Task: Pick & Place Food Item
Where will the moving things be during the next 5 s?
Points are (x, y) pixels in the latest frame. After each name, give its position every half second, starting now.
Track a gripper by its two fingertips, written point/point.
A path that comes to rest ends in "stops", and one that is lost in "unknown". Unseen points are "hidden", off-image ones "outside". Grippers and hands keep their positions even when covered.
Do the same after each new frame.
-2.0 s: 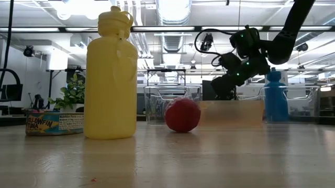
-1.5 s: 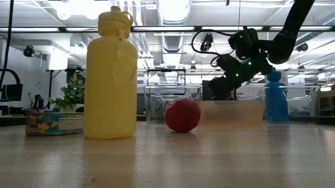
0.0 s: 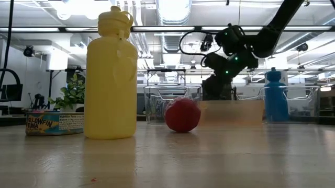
dark grape bunch: (218, 104) (215, 112) stops
robot's left gripper: outside outside outside outside outside outside (122, 30)/(130, 30) (122, 54)/(129, 54) (123, 59)/(129, 59) (123, 59)/(129, 59) (123, 59)/(126, 60)
robot's right gripper: (210, 87)/(210, 87) (208, 93)/(208, 93) (206, 93)/(209, 91) (207, 86)/(212, 81) (214, 55)/(218, 54) (217, 30)/(217, 33) (220, 23)/(218, 26) stops

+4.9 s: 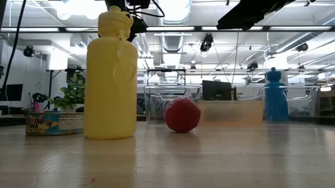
clear bottle with black cap: hidden hidden hidden (129, 61) (147, 41) (177, 34) (197, 42) (210, 52) (217, 60) (216, 64) (214, 64)
robot's left gripper: (124, 59)/(127, 59) (123, 59)/(126, 59) (124, 50)/(126, 50) (132, 25)/(134, 24) (136, 9)/(139, 7) outside (191, 7)/(194, 4) (209, 9)/(211, 5) (213, 8)/(214, 3) (214, 9)/(216, 0) outside
robot's right gripper: (219, 24)/(217, 28) (218, 24)/(217, 28) (219, 24)/(217, 28) (232, 10)/(230, 16) (237, 8)/(234, 14) stops

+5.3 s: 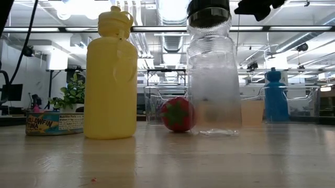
clear bottle with black cap: (213, 64) (212, 64) (211, 64) (211, 64) (211, 64) (211, 64) (212, 62) (213, 52) (213, 28) (224, 40) (235, 51)
robot's right gripper: (239, 6)/(235, 12) outside outside outside outside outside outside outside outside outside (239, 18)/(242, 19)

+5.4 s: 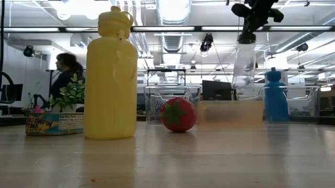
clear bottle with black cap: (244, 60) (249, 68) (250, 77) (251, 86) (252, 90) stops
robot's right gripper: (243, 35)/(247, 35) (248, 46)/(251, 46) (244, 55)/(247, 55) (245, 62)/(248, 62) (246, 67)/(249, 67) (244, 66)/(251, 66) (247, 57)/(255, 57) (246, 36)/(251, 38) (231, 16)/(231, 17) outside (208, 7)/(208, 7)

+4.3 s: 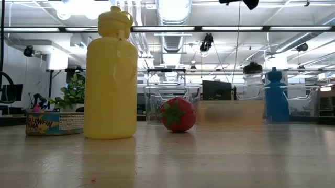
yellow bottle: (111, 75) (111, 75) (111, 75) (111, 75) (111, 75) (111, 75) (118, 75) (131, 74) (163, 71) (195, 68) (218, 67)
robot's left gripper: outside outside outside (104, 18)/(97, 10) (101, 39)/(93, 31) (101, 55)/(94, 48) (105, 58)/(97, 52) (102, 73)/(93, 69) (127, 90)/(118, 89) (167, 80)/(161, 79) (184, 66)/(180, 63)
robot's right gripper: (220, 2)/(220, 2) (211, 2)/(211, 2) (205, 17)/(205, 17) (196, 23)/(196, 23) (193, 23)/(193, 23) (193, 23)/(193, 23) (193, 23)/(193, 23) (194, 24)/(194, 24) (194, 24)/(194, 24) (205, 14)/(205, 14) outside

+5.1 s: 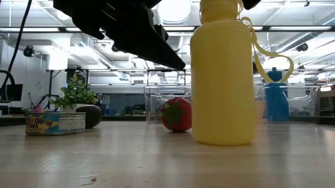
yellow bottle: (222, 67) (222, 67) (222, 67) (222, 67) (223, 65) (225, 57) (228, 50) (234, 37) (244, 31) (264, 53) (277, 66)
robot's left gripper: (183, 67)/(179, 65) (180, 68)/(176, 66) (181, 68)/(177, 66) (181, 68)/(177, 66) (181, 68)/(177, 66) (181, 68)/(178, 66) (182, 65)/(179, 63) (183, 57)/(180, 54) (183, 54)/(180, 51) stops
robot's right gripper: outside outside outside outside outside/(206, 0) outside outside outside outside (263, 22)/(265, 23) (272, 33)/(275, 33)

